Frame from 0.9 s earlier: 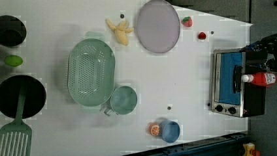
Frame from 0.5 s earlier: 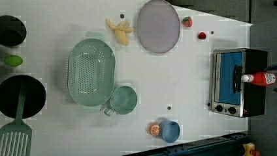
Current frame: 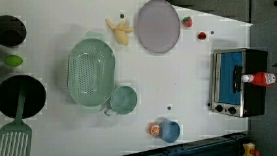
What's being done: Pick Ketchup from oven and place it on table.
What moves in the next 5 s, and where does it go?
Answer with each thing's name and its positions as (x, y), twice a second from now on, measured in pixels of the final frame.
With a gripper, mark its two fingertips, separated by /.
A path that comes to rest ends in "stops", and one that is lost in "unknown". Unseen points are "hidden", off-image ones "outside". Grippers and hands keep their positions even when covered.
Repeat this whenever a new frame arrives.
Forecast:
red ketchup bottle: (261, 79) (261, 79) (261, 79) (262, 78) (260, 78) (266, 75) (269, 51) (218, 58) (193, 78) (180, 79) (176, 79)
black robot gripper: outside outside outside outside (268, 72)/(264, 87) (274, 73)/(268, 87) outside (218, 46)/(229, 60) (193, 69)/(203, 80) (181, 70)/(191, 80) (182, 64)/(192, 77)

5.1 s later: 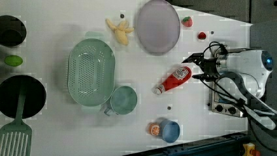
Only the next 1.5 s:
black robot gripper: (182, 62)/(192, 76) (225, 47)/(235, 65) (256, 35)/(264, 56) (255, 40)/(264, 60)

